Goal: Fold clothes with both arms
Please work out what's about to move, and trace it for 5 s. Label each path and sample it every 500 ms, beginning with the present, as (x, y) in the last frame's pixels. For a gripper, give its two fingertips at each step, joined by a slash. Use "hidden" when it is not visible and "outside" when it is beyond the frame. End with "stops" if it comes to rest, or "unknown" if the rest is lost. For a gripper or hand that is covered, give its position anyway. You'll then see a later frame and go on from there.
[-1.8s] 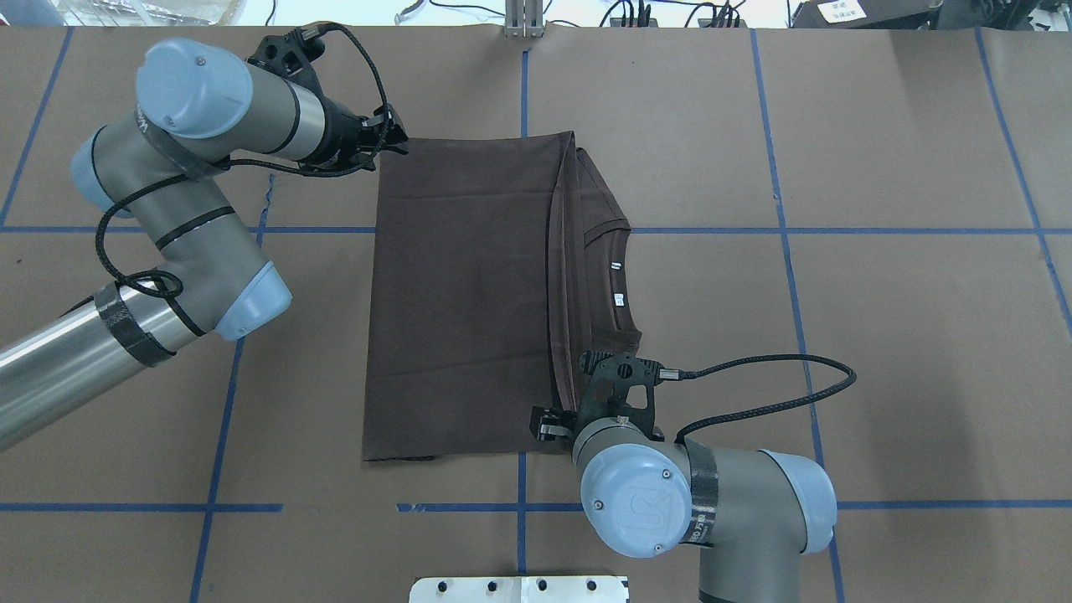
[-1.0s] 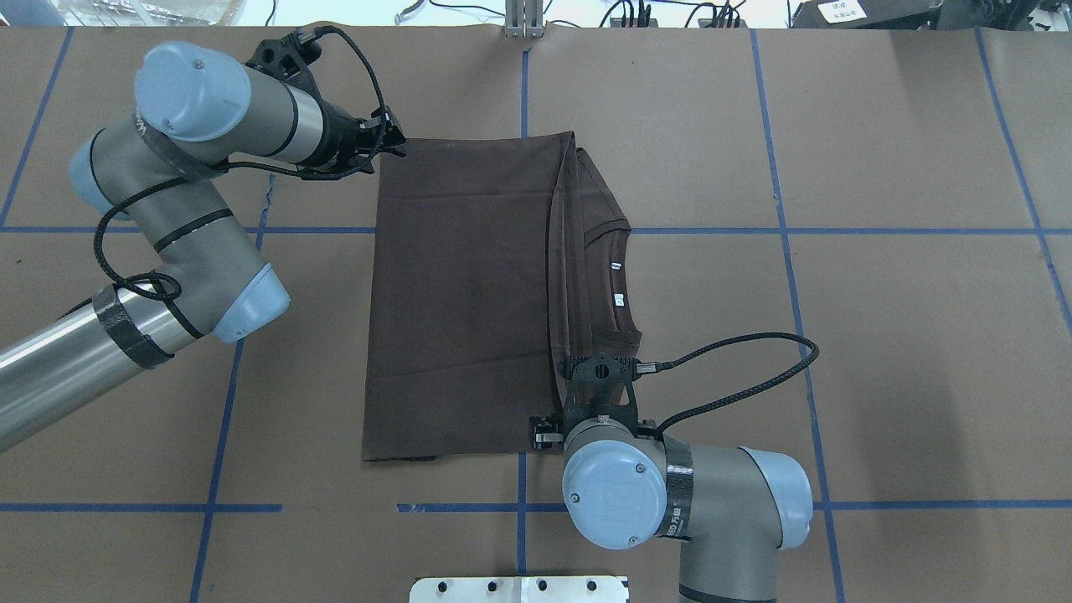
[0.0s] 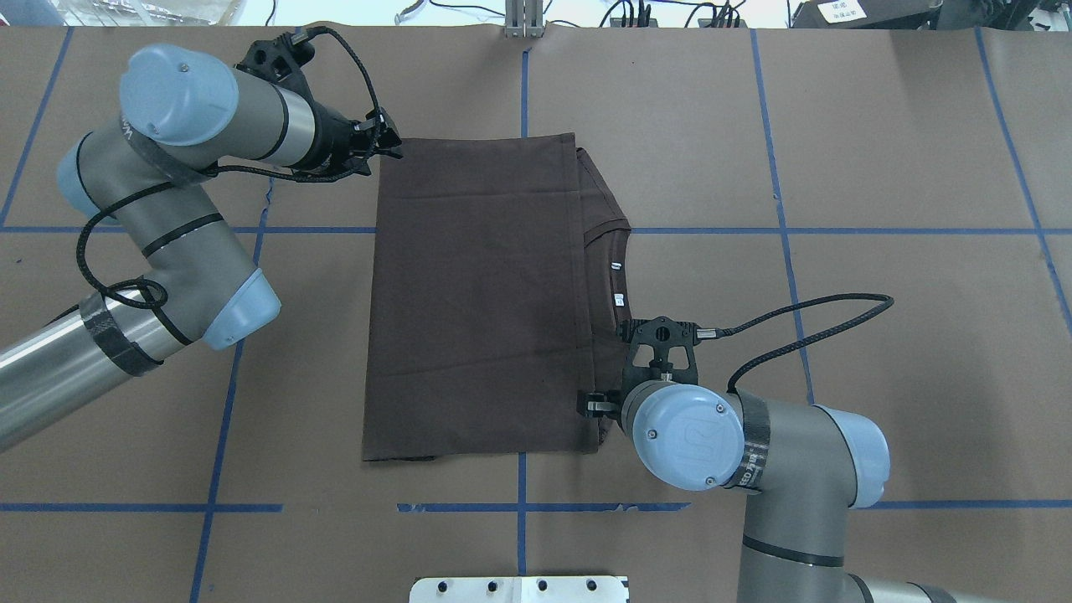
dark brown t-shirt: (494, 298) (494, 298) (494, 298) (494, 298) (494, 298) (494, 298) (495, 298) (496, 298) (498, 304) (504, 311) (507, 315)
robot's left gripper: (370, 168)/(399, 152) (368, 181)/(399, 164) (362, 204)/(398, 184) (356, 206)/(396, 184) (352, 204)/(392, 181) (344, 207)/(384, 185) (340, 209)/(380, 187) (349, 219)/(395, 188) (404, 308)/(455, 275) (382, 393)/(427, 370) (362, 461)/(419, 431)
robot's right gripper: (602, 401)/(668, 405) (574, 393)/(621, 416) (568, 412)/(610, 435) (574, 424)/(615, 446) (577, 429)/(613, 451) (580, 430)/(613, 450) (588, 433)/(602, 442) (588, 431)/(590, 432) (594, 435)/(596, 436) (607, 442)/(609, 443) (607, 442)/(610, 444)

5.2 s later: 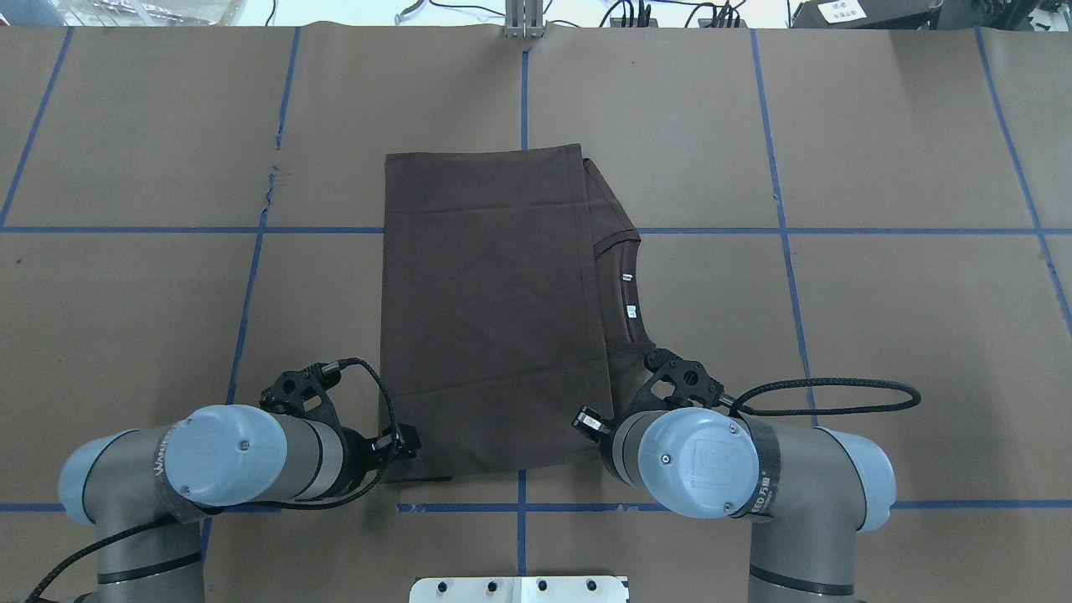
dark brown t-shirt: (507, 315) (507, 315) (508, 315) (509, 322) (520, 338) (527, 342) (526, 322) (524, 302) (507, 267) stops
robot's left gripper: (358, 477)/(414, 448) (367, 489)/(408, 468) (385, 486)/(395, 481) (388, 484)/(389, 484) (389, 520)/(390, 519) (404, 414)/(405, 413) (394, 297)/(395, 296) (400, 255)/(401, 255) (376, 167)/(391, 162) (317, 173)/(371, 156) (147, 150)/(205, 158)
robot's right gripper: (608, 442)/(610, 444) (608, 442)/(610, 444) (608, 442)/(611, 443) (610, 450)/(612, 452) (635, 512)/(638, 514) (622, 394)/(625, 396) (608, 289)/(611, 291) (594, 250)/(596, 251) (578, 171)/(602, 189) (622, 146)/(670, 180) (795, 145)/(851, 158)

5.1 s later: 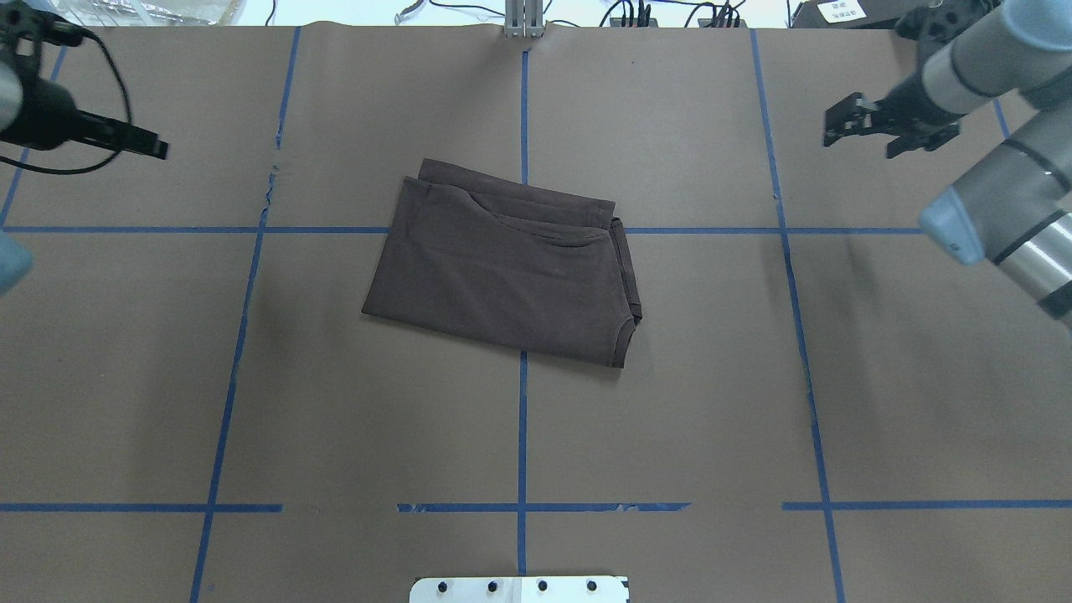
robot's left gripper: (116, 143)/(174, 155) outside/(9, 149) outside outside outside outside outside outside outside stops
robot's right gripper: (821, 143)/(878, 154) (947, 149)/(1007, 148) (972, 148)/(1035, 151) (983, 153)/(1046, 156) (1039, 177)/outside (1067, 211)/outside (1070, 218)/outside stops

